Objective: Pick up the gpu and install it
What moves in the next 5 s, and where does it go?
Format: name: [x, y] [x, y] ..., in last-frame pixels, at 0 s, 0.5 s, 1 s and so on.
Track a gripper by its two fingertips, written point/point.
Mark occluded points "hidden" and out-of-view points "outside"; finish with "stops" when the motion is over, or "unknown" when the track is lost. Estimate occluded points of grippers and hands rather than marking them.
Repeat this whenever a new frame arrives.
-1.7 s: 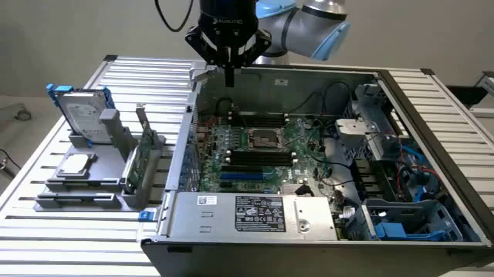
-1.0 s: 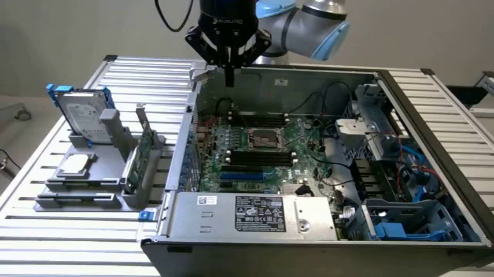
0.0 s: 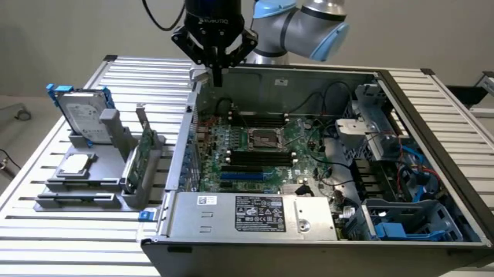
gripper: [216, 83]/[216, 83] [203, 83]/[203, 83] [190, 84]/[190, 84] [177, 84]/[177, 84] [164, 84]/[163, 84] [151, 84]/[150, 84] [138, 85]/[137, 85] [125, 86]/[124, 86] [115, 88]/[114, 88] stops

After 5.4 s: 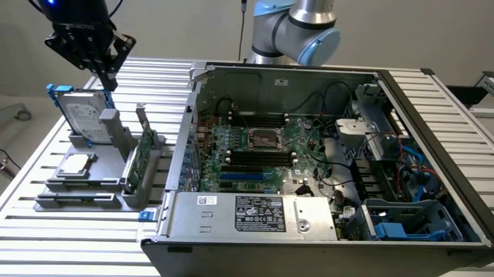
gripper: [112, 89]/[112, 89] [113, 90]/[110, 89] [117, 91]/[105, 90] [118, 92]/[103, 91] [120, 96]/[100, 94] [121, 101]/[101, 100] [123, 106]/[103, 105] [125, 112]/[105, 110] [127, 117]/[108, 116] [130, 122]/[111, 121] [132, 127]/[113, 126]

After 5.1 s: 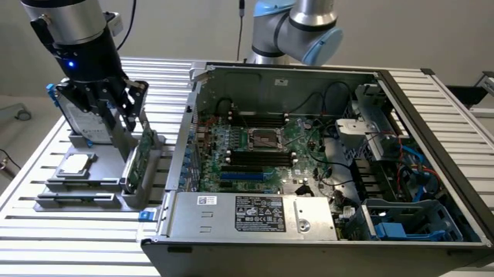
gripper: [132, 128]/[113, 127] [134, 133]/[115, 132] [136, 136]/[118, 135] [138, 140]/[120, 139] [140, 144]/[121, 143] [141, 147]/[122, 147] [142, 150]/[124, 150] [143, 153]/[125, 153] stops

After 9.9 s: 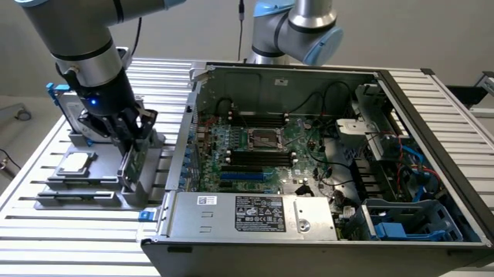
green graphics card: [135, 153] [132, 148] [130, 142] [127, 137] [127, 130] [128, 121] [130, 113] [132, 104] [140, 94] [151, 87] [165, 86]
gripper: [138, 148]/[130, 148] [137, 144]/[128, 144] [135, 138]/[126, 138] [132, 131]/[123, 131] [128, 123]/[119, 122] [125, 113]/[115, 113] [126, 103]/[116, 103] [135, 93]/[125, 92] [145, 81]/[134, 81] [156, 71]/[145, 70] [171, 70]/[159, 70]

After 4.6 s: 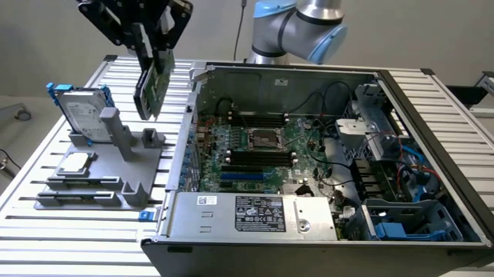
green graphics card: [153, 85] [168, 86] [183, 88] [198, 91] [212, 95] [228, 99] [244, 105] [257, 109] [269, 113] [271, 116] [273, 119]
gripper: [159, 70]/[148, 69] [174, 70]/[162, 70] [189, 71]/[178, 71] [204, 74]/[193, 74] [219, 79]/[209, 78] [234, 84]/[223, 83] [248, 89]/[238, 88] [262, 94]/[252, 93] [272, 98]/[262, 98] [275, 103]/[265, 102] [276, 106]/[266, 106]

